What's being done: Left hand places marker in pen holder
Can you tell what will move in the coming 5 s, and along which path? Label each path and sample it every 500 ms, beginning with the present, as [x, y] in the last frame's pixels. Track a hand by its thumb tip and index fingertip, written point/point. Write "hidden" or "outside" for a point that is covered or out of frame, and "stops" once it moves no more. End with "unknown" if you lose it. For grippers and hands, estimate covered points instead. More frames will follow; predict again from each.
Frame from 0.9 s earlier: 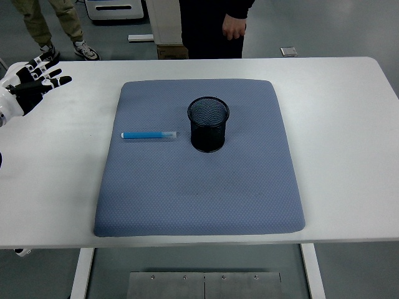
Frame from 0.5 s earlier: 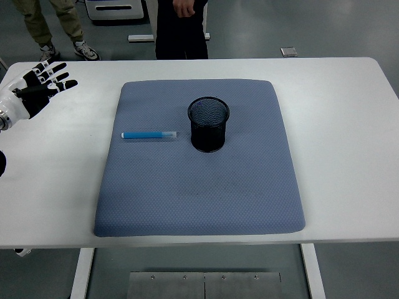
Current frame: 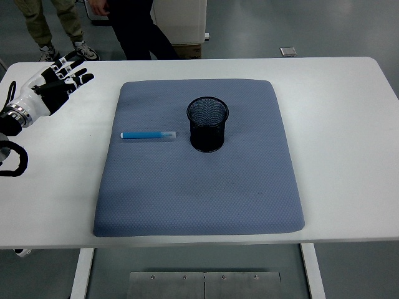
black and white robot hand: [75, 87]/[94, 76] [88, 76]/[106, 68] [123, 74]/[112, 53] [158, 103]/[165, 59] [144, 128]/[165, 87] [136, 145]/[166, 108] [136, 151]/[169, 118] [143, 152]/[159, 128] [148, 148]/[152, 132] [151, 146]/[152, 135] [152, 146]/[152, 137]
human hand: [108, 13]/[102, 16] [69, 4]/[67, 8] outside [22, 8]/[16, 12] outside outside outside outside outside outside outside

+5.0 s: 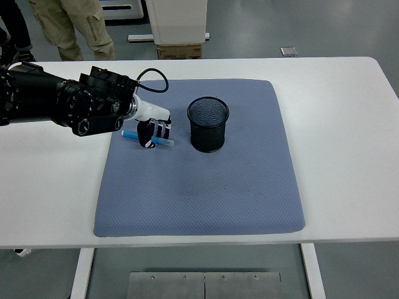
blue marker: [148, 138] [146, 140] [146, 134] [147, 114] [161, 88] [216, 95] [232, 106] [214, 120] stops
black and white robot hand: [152, 146]/[152, 137] [149, 147]/[151, 141] [148, 141]/[151, 136] [149, 122]/[152, 116] [161, 96]/[166, 91] [215, 101]/[218, 94] [231, 111]/[233, 104] [225, 110]/[247, 85] [209, 87]/[225, 39] [185, 58]/[175, 12] [134, 56]/[117, 38]

